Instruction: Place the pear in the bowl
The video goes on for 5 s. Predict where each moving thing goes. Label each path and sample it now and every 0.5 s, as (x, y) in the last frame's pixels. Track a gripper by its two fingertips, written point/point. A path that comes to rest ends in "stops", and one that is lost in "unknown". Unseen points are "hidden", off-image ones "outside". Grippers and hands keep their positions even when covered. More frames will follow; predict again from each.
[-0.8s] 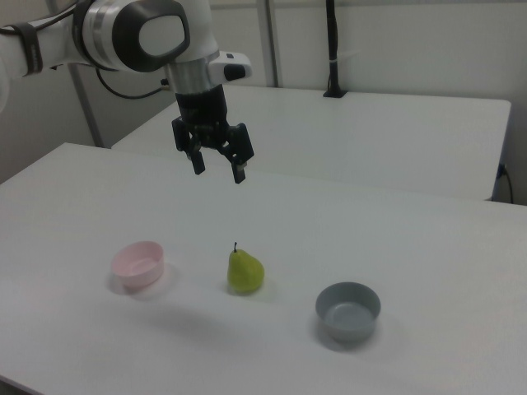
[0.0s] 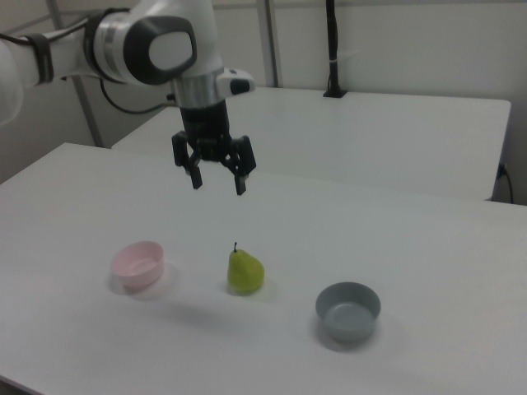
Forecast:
green pear: (245, 271) (245, 271) (245, 270) (245, 255) (223, 238) (174, 220) (136, 210) (136, 227) (136, 245) (136, 255) (136, 255)
gripper: (241, 193)/(201, 188) (247, 240)/(210, 237) (258, 268)/(221, 268) (261, 274)/(230, 275) (250, 226)/(218, 226) (182, 205)/(151, 206) (152, 216)/(122, 217) (148, 245)/(119, 248) (155, 243)/(120, 247) (160, 222)/(124, 224) (207, 192)/(170, 187)

